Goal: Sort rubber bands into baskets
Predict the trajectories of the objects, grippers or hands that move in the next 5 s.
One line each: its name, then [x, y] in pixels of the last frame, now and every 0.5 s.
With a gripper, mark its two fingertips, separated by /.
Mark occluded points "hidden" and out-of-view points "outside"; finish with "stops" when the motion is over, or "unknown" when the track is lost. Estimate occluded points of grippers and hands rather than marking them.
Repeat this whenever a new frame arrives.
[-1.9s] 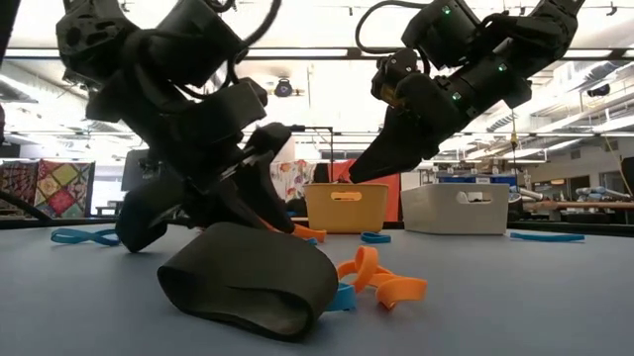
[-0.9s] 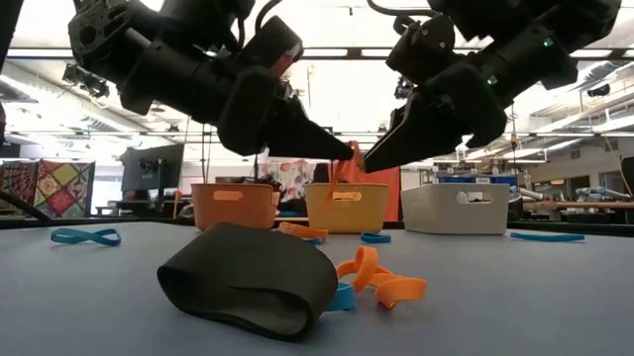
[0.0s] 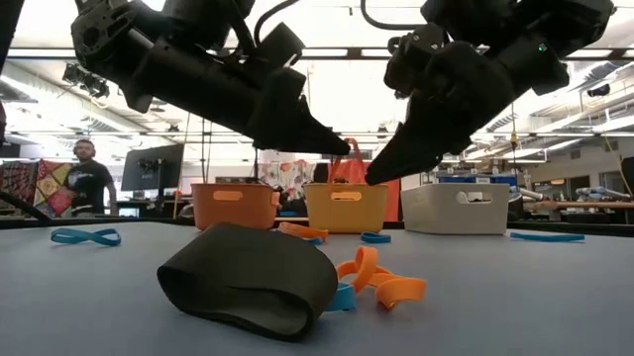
orange rubber band: [348, 167] [346, 166] [351, 165] [352, 176] [346, 176] [345, 190] hidden hidden hidden hidden hidden
orange rubber band: [302, 230] [302, 230] [302, 230] [302, 230] [302, 230] [302, 230] [302, 230] [302, 230] [304, 229] [330, 202] [354, 207]
orange rubber band: [304, 233] [304, 233] [304, 233] [304, 233] [304, 233] [304, 233] [304, 233] [304, 233] [305, 232] [330, 206] [350, 216]
robot's left gripper: [349, 150]/[349, 150] [350, 148]/[350, 148] [351, 143]/[352, 143] [345, 148]/[353, 146] [345, 156]/[353, 151] [329, 186]/[336, 184] [321, 205]/[326, 205] [320, 229]/[326, 232] [318, 238]/[318, 239] [337, 186]/[337, 186] [364, 190]/[364, 189]
robot's right gripper: [371, 172]/[368, 181] [352, 163]/[354, 169] [352, 167]/[352, 168] [350, 175]/[350, 175] [344, 161]/[344, 162] [347, 180]/[352, 181] [347, 144]/[357, 148] [364, 144]/[371, 146] [363, 136]/[369, 138] [399, 176]/[401, 176] [444, 199]/[437, 195]

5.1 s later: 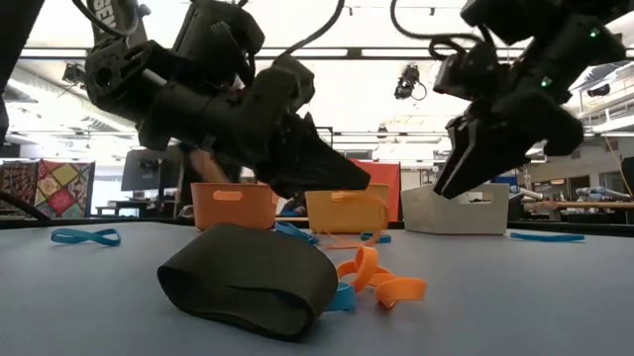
orange rubber band: [357, 215] [385, 242] [385, 242] [384, 240] [385, 216] [372, 162] [370, 169] hidden hidden hidden hidden
orange rubber band: [352, 225] [376, 247] [376, 247] [376, 247] [372, 244] [378, 245] [378, 245] [378, 245] [378, 245] [377, 244] [368, 239]
robot's left gripper: [368, 184]/[369, 181] [360, 198]/[366, 191] [358, 203]/[364, 196] [357, 205]/[363, 198] [355, 207]/[362, 201] [355, 209]/[361, 203] [355, 210]/[360, 204] [349, 220]/[354, 216] [345, 228]/[353, 225] [352, 243]/[358, 243] [355, 244]/[355, 244]
robot's right gripper: [446, 195]/[437, 192] [394, 199]/[388, 200] [384, 247]/[382, 245] [380, 233]/[380, 232] [372, 192]/[372, 192] [368, 136]/[368, 136] [363, 129]/[364, 129] [365, 142]/[374, 140] [356, 136]/[370, 132] [364, 124]/[376, 117] [402, 88]/[411, 85]

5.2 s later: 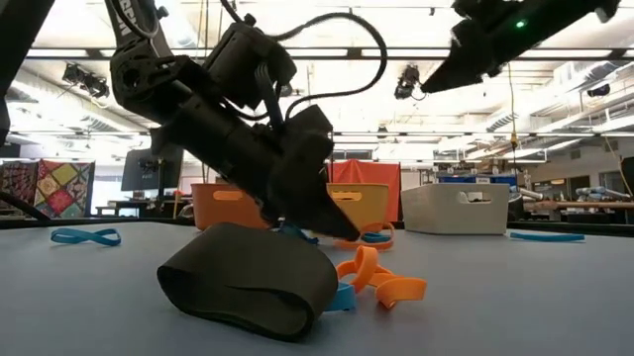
orange rubber band: [365, 237] [380, 209] [377, 204] [374, 206] [369, 200] [340, 178] [340, 166] [353, 176] [350, 174] hidden hidden
robot's left gripper: [358, 236]/[358, 236] [368, 191]/[368, 191] [371, 184]/[371, 184] [370, 184]/[370, 184] [361, 185]/[368, 182] [313, 156]/[319, 149] [240, 210]/[244, 204] [166, 211]/[169, 201] [83, 239]/[86, 229] [100, 236]/[105, 227] [106, 236]/[110, 228]
robot's right gripper: [422, 91]/[429, 92] [432, 133]/[431, 141] [394, 177]/[392, 186] [384, 198]/[383, 203] [368, 193]/[368, 193] [330, 149]/[330, 150] [343, 150]/[343, 150] [348, 154]/[352, 158] [340, 134]/[345, 151] [343, 117]/[347, 140] [348, 149]/[355, 160]

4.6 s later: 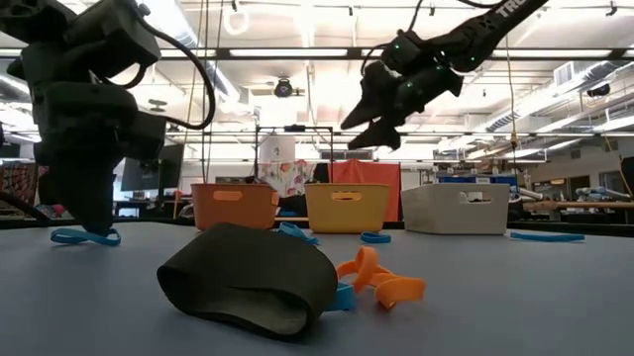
blue rubber band: [85, 236] [84, 236] [32, 241] [21, 241] stops
orange rubber band: hidden hidden hidden hidden hidden hidden hidden hidden hidden [274, 113] [291, 112]
robot's left gripper: [100, 236]/[104, 227] [86, 237]/[87, 227] outside outside outside outside outside [107, 200]/[107, 199] [255, 86]/[255, 86] [283, 107]/[283, 107] [300, 93]/[300, 93]
robot's right gripper: [341, 129]/[349, 147] [345, 144]/[350, 156] [346, 164]/[348, 166] [373, 195]/[372, 193] [377, 201]/[375, 198] [377, 200]/[375, 198] [358, 165]/[352, 176] [351, 121]/[341, 141] [337, 96]/[330, 114] [324, 119]/[331, 124] [316, 107]/[322, 115]

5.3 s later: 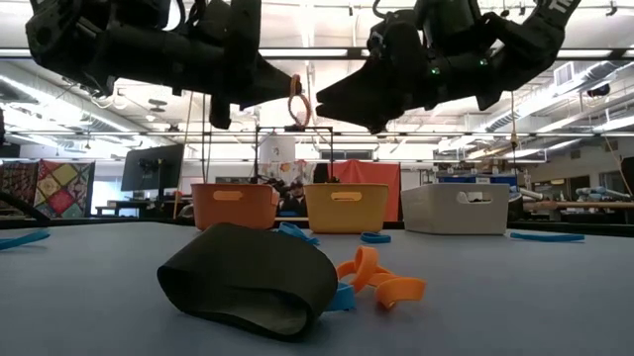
orange rubber band: [298, 101] [297, 92] [299, 90] [301, 88] [319, 125] [338, 173] hidden hidden hidden hidden hidden
robot's left gripper: [302, 88]/[302, 87] [302, 84]/[302, 83] [302, 78]/[302, 77] [302, 81]/[302, 80] [294, 107]/[301, 101] [287, 141]/[303, 129] [286, 143]/[302, 132] [295, 154]/[303, 147] [343, 194]/[335, 192] [361, 238]/[330, 229] [381, 245]/[356, 228]
robot's right gripper: [317, 96]/[316, 110] [313, 88]/[312, 101] [305, 88]/[305, 99] [304, 87]/[304, 87] [321, 128]/[321, 128] [344, 172]/[344, 172] [340, 185]/[346, 188] [327, 139]/[331, 153] [352, 63]/[348, 87] [395, 68]/[390, 88] [399, 65]/[392, 86]

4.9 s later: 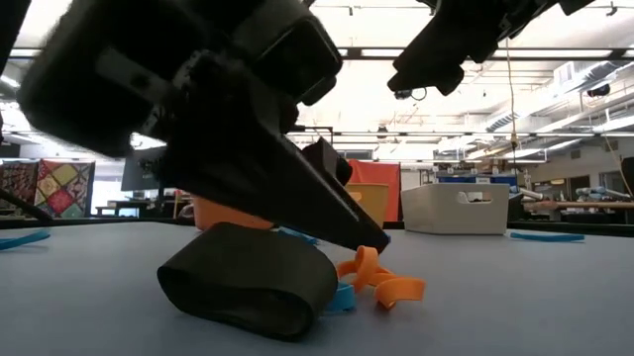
twisted orange rubber band: [381, 279] [390, 283] [404, 278] [440, 225] [469, 144] [467, 137] [448, 143] [377, 147] [357, 150] [344, 170] [342, 169]
blue rubber band: [334, 297] [334, 299] [325, 300] [288, 296] [291, 297] stops
robot's left gripper: [380, 246]/[351, 233] [365, 269]/[362, 259] [376, 299]/[375, 297] [428, 201]/[428, 201] [445, 128]/[446, 127] [443, 123]/[444, 122] [416, 131]/[422, 126] [337, 158]/[346, 154] [297, 198]/[303, 198] [235, 182]/[241, 178] [151, 196]/[154, 193]
robot's right gripper: [396, 67]/[390, 87] [425, 88]/[413, 105] [452, 90]/[436, 104] [456, 94]/[438, 113] [471, 136]/[450, 159] [451, 147]/[444, 154] [423, 162]/[423, 163] [356, 158]/[356, 158] [348, 147]/[348, 147] [331, 177]/[334, 178] [324, 162]/[335, 167]

